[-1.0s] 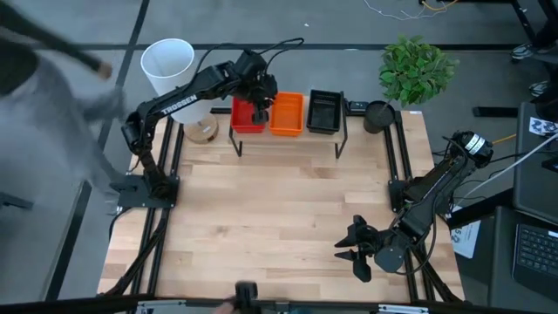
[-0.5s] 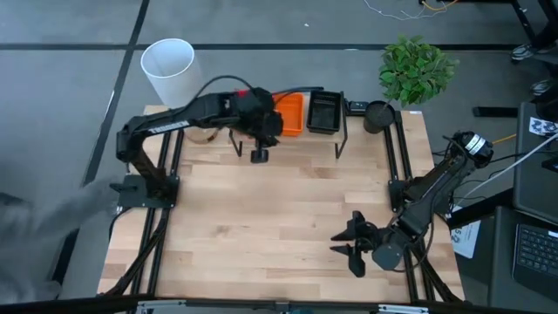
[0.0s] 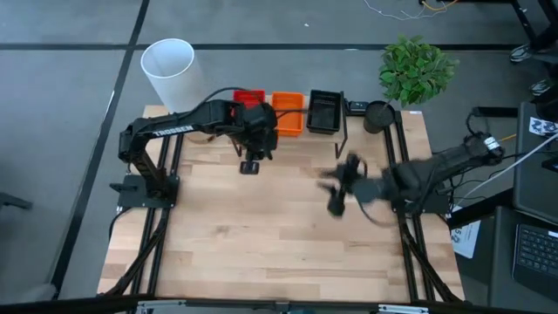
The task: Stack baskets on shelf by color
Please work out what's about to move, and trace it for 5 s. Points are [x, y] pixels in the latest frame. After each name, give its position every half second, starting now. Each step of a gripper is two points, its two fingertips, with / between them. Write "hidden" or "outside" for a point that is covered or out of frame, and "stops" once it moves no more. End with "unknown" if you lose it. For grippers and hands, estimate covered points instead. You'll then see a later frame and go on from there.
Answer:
robot's left gripper: [270, 149]/[269, 155] [230, 159]/[230, 164] [230, 169]/[230, 173] [231, 168]/[231, 172] [229, 182]/[229, 185] [228, 188]/[228, 191] stops
robot's right gripper: [316, 188]/[319, 180] [325, 137]/[329, 131] [332, 124]/[334, 117] [336, 122]/[338, 116] [332, 135]/[334, 128] [337, 183]/[338, 175] [330, 213]/[329, 206] [330, 217]/[327, 209] [337, 216]/[334, 209] [342, 217]/[338, 209] [355, 210]/[351, 203]

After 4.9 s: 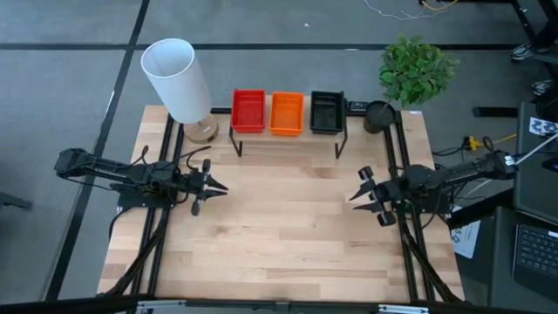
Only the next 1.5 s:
robot's right gripper: [352, 208]/[349, 200] [371, 214]/[366, 207] stops

